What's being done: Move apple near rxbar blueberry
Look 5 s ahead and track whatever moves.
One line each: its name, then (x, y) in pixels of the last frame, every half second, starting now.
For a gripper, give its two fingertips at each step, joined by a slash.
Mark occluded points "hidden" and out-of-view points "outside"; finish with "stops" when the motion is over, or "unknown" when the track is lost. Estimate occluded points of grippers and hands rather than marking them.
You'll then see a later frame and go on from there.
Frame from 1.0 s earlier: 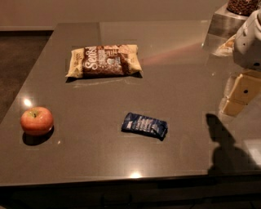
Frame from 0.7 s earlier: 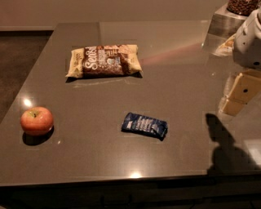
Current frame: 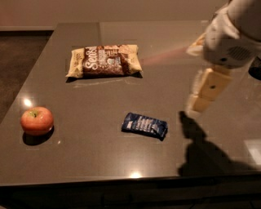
red apple: (37, 121) (37, 121) (37, 121) (37, 121) (37, 121) (37, 121) (37, 121) (38, 121) (38, 122) (56, 110) (74, 99)
robot gripper: (190, 116)/(188, 51) (143, 115)/(141, 53) (98, 117)/(99, 56) (74, 130)/(71, 69) (56, 141)/(53, 82) (43, 145)/(44, 88) (32, 149)/(35, 94) (32, 143)/(36, 101) (32, 137)/(36, 109) (51, 124)/(54, 97) (69, 111)/(71, 86)

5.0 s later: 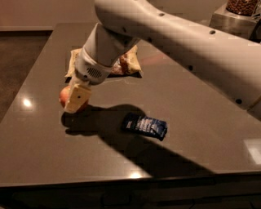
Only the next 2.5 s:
red apple: (74, 99) (98, 96) (107, 98) (113, 101) (118, 102) (118, 102)
robot gripper: (69, 111)/(71, 86) (94, 109)/(94, 84) (104, 112)/(103, 86) (111, 114)/(108, 88) (116, 116)/(113, 89) (123, 122)/(118, 87)

